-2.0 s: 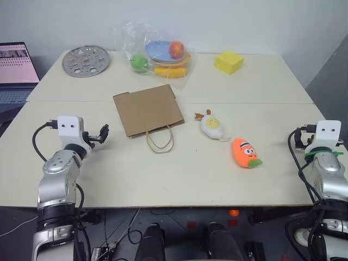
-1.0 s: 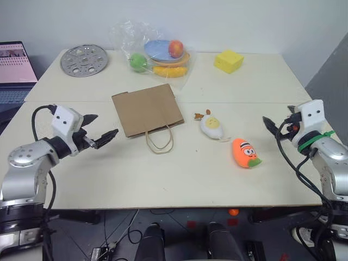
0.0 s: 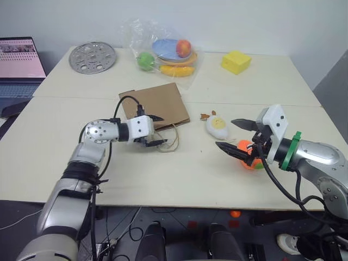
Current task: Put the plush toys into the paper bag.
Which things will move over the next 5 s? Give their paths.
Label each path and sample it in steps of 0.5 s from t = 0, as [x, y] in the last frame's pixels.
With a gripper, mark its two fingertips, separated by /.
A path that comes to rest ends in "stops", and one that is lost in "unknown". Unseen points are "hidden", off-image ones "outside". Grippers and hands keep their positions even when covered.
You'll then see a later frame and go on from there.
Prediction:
brown paper bag: [154, 110] [156, 108] [154, 108] [154, 108] [154, 108] [152, 104] [151, 101] stops
left gripper: [164, 120]/[167, 140] [162, 106]/[162, 108] [154, 101]/[154, 102] [161, 135]/[160, 154] [170, 139]/[170, 164] [171, 137]/[169, 159] [167, 136]/[165, 157] [159, 130]/[158, 151] [152, 134]/[149, 156] [156, 132]/[154, 149] [156, 139]/[156, 145]
right gripper: [215, 142]/[231, 121] [218, 140]/[235, 120] [207, 141]/[223, 122] [208, 142]/[225, 124] [211, 143]/[228, 125] [213, 143]/[231, 125] [214, 141]/[232, 124] [213, 140]/[231, 123] [211, 141]/[228, 123] [211, 141]/[229, 124] [213, 140]/[231, 124]

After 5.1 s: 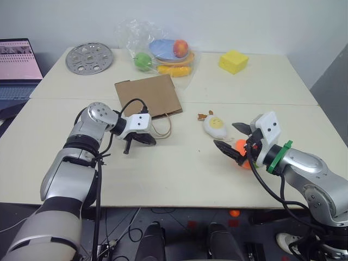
brown paper bag: [150, 99] [150, 99] [150, 99] [150, 99] [150, 99] [150, 99] [151, 100] [155, 104] [155, 107] [153, 112] [151, 113]
left gripper: [156, 141]/[156, 144] [160, 134]/[160, 138] [157, 130]/[155, 145] [155, 136]/[152, 150] [159, 134]/[157, 146] [156, 136]/[156, 141] [162, 125]/[162, 127] [169, 105]/[169, 107] [167, 103]/[166, 104] [160, 93]/[160, 95] [141, 52]/[141, 54]
right gripper: [213, 140]/[232, 124] [213, 141]/[232, 125] [213, 141]/[232, 125] [213, 141]/[231, 125] [213, 142]/[232, 126] [215, 142]/[234, 126] [215, 142]/[233, 126] [200, 131]/[212, 121] [173, 118]/[174, 116] [161, 127]/[162, 125] [163, 140]/[164, 138]

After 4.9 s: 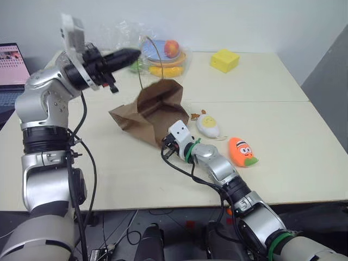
fried egg plush toy: [209, 126] [209, 126] [209, 126] [209, 126] [209, 126] [197, 121] [182, 117] hidden hidden [162, 124] [162, 124]
left gripper: [140, 51]/[140, 53] [143, 55]/[143, 57] [156, 82]/[156, 84] [158, 83]/[158, 85] [157, 84]/[157, 85] [158, 83]/[158, 85] [160, 83]/[160, 85] [171, 84]/[171, 85] [170, 85]/[170, 86] [170, 89]/[170, 91] [171, 91]/[171, 92]
right gripper: [162, 141]/[164, 139] [166, 136]/[168, 134] [162, 122]/[166, 115] [200, 127]/[216, 118] [206, 127]/[216, 120] [197, 123]/[203, 117] [182, 119]/[188, 113] [151, 118]/[156, 112] [149, 119]/[160, 107] [220, 129]/[242, 120] [229, 151]/[247, 142]

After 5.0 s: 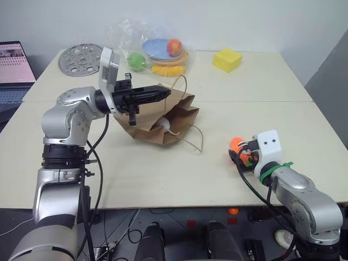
brown paper bag: [157, 115] [156, 115] [157, 115] [151, 113] [151, 115] [152, 114] [152, 114] [153, 113] [155, 115] [159, 119] [163, 123]
orange carrot plush toy: [243, 152] [240, 146] [199, 129] [172, 114] [169, 118] [170, 116] [170, 117] [171, 116] [169, 111] [168, 114] [166, 116]
left gripper: [171, 91]/[171, 92] [171, 91]/[171, 92] [171, 88]/[171, 90] [173, 89]/[173, 91] [173, 91]/[173, 93] [173, 93]/[173, 95] [173, 94]/[173, 95] [171, 94]/[171, 95] [160, 91]/[162, 96] [146, 91]/[151, 100] [131, 95]/[142, 112]
right gripper: [229, 151]/[247, 142] [237, 146]/[245, 140] [197, 128]/[204, 124] [167, 110]/[173, 104] [166, 116]/[176, 106] [181, 125]/[197, 111] [188, 149]/[200, 137] [194, 134]/[197, 131] [189, 118]/[193, 112] [181, 114]/[189, 101] [178, 113]/[191, 89]

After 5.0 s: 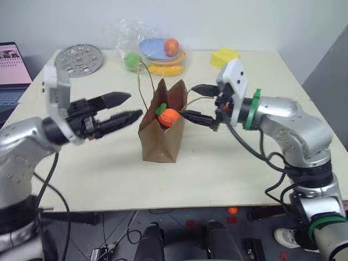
brown paper bag: [163, 123] [169, 122] [169, 122] [172, 122] [176, 121] [182, 120] [179, 121] [180, 120] [194, 122] [207, 123] [211, 133]
orange carrot plush toy: [166, 116] [173, 116] [173, 116] [176, 117] [179, 117] [185, 118] [181, 118] [178, 116] hidden hidden hidden
left gripper: [131, 95]/[142, 112] [138, 139]/[162, 154] [141, 135]/[168, 147] [147, 133]/[172, 144] [154, 134]/[177, 145] [170, 132]/[192, 144] [168, 129]/[189, 138] [169, 128]/[182, 133] [175, 122]/[182, 126] [180, 116]/[183, 118] [170, 112]/[171, 124]
right gripper: [178, 113]/[191, 89] [203, 119]/[211, 89] [198, 129]/[203, 98] [199, 129]/[207, 98] [200, 129]/[208, 98] [205, 133]/[213, 104] [206, 141]/[214, 113] [209, 137]/[218, 108] [227, 129]/[238, 102] [244, 121]/[257, 96] [258, 132]/[270, 110]

